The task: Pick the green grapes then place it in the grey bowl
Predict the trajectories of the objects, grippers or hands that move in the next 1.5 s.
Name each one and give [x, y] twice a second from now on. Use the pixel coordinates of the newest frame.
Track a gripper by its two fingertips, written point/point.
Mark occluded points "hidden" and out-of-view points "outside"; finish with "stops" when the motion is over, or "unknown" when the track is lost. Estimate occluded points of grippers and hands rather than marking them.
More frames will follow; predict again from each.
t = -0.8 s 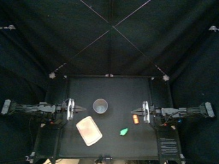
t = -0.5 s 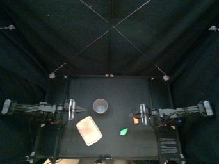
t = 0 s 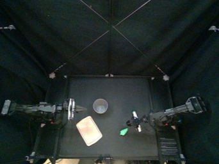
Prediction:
right gripper: [128, 123]/[128, 123] [126, 129]/[124, 123] [124, 133]/[122, 125] [120, 136]/[118, 127]

